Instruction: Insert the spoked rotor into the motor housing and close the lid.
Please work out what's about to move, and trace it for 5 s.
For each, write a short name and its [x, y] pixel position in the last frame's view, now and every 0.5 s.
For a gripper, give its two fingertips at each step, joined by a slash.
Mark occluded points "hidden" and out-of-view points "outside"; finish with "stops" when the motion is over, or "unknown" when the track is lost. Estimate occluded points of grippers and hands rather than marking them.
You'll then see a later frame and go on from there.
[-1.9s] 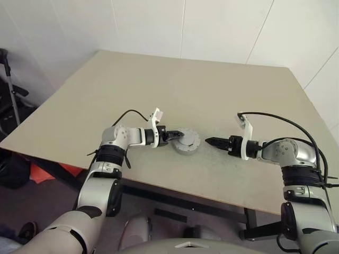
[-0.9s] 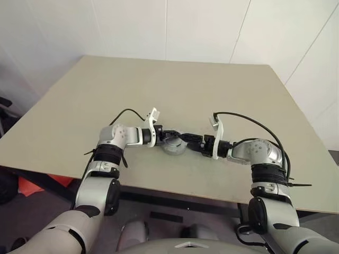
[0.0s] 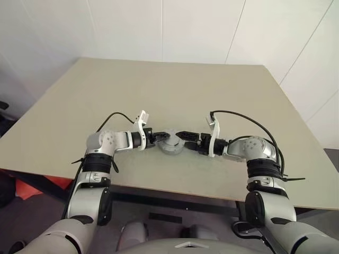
grey round motor housing with lid: [171, 142] [165, 142] [164, 142] [165, 142] [166, 141] [166, 141] [167, 134] [163, 113] [160, 110] stops
left gripper: [170, 135]/[166, 139] [169, 134]/[164, 138] [163, 136]/[159, 139] [158, 137]/[154, 140] [154, 139]/[150, 142] [152, 142]/[149, 145] [152, 139]/[149, 143] [136, 118]/[133, 125] [140, 108]/[138, 120] [149, 103]/[148, 119] [161, 104]/[158, 121]
right gripper: [175, 134]/[183, 144] [169, 132]/[177, 143] [168, 132]/[176, 143] [166, 133]/[174, 143] [164, 133]/[173, 143] [164, 136]/[172, 144] [166, 128]/[172, 137] [163, 107]/[169, 117] [160, 104]/[166, 115] stops

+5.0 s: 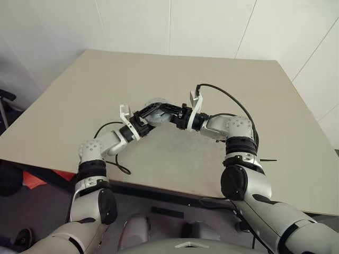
grey round motor housing with lid: [158, 112] [159, 112] [161, 111] [161, 111] [161, 110] [161, 112] [141, 111] [111, 120] [101, 122] [107, 119] [106, 120]
left gripper: [161, 104]/[158, 121] [156, 101]/[154, 119] [158, 103]/[156, 116] [158, 106]/[156, 116] [157, 105]/[155, 116] [157, 106]/[155, 117] [136, 105]/[135, 116] [106, 114]/[107, 123] [88, 112]/[91, 125] [96, 100]/[87, 110] [127, 111]/[136, 119]
right gripper: [158, 106]/[165, 117] [158, 105]/[166, 117] [159, 105]/[167, 116] [160, 105]/[167, 116] [160, 104]/[167, 116] [158, 102]/[167, 116] [163, 100]/[170, 111] [167, 101]/[174, 112] [165, 105]/[172, 117] [165, 106]/[170, 110] [198, 108]/[190, 114]

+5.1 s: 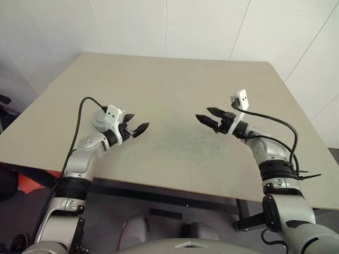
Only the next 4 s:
left gripper: [135, 115]/[149, 123] [138, 111]/[153, 121] [141, 110]/[156, 120] [143, 108]/[158, 120] [142, 109]/[158, 120] [140, 110]/[155, 120] [137, 108]/[153, 119] stops
right gripper: [207, 108]/[195, 115] [206, 110]/[195, 120] [204, 109]/[193, 119] [201, 107]/[190, 118] [205, 107]/[193, 119] [206, 106]/[193, 118] [207, 104]/[194, 115] [208, 102]/[195, 113] [210, 101]/[195, 111]

